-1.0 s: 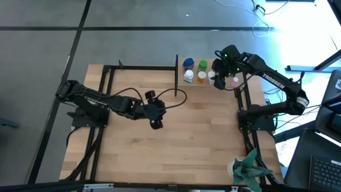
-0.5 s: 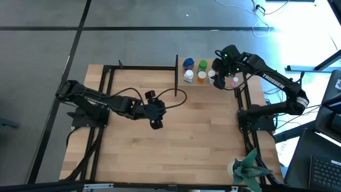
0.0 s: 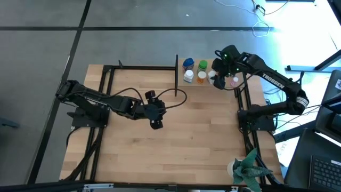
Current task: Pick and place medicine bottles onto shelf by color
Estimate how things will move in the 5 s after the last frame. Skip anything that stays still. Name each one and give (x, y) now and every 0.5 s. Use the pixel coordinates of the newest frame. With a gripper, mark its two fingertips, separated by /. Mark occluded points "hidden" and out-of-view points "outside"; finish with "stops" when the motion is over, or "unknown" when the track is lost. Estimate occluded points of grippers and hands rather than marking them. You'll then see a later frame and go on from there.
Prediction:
robot's left gripper: (165, 104)/(167, 112) (165, 104)/(167, 112) (163, 103)/(164, 110) (148, 107)/(148, 108) (132, 108)/(132, 108) (127, 110)/(127, 110) (124, 114)/(124, 114) (124, 115)/(124, 115) (123, 116)/(123, 116) (126, 121)/(126, 121) (127, 124)/(127, 124)
robot's right gripper: (210, 78)/(213, 71) (211, 74)/(213, 66) (217, 79)/(218, 74) (231, 93)/(231, 92) (233, 105)/(233, 105) (236, 110)/(236, 110) (240, 109)/(240, 109) (240, 110)/(240, 110) (233, 109)/(233, 109) (221, 112)/(221, 112) (215, 115)/(215, 115)

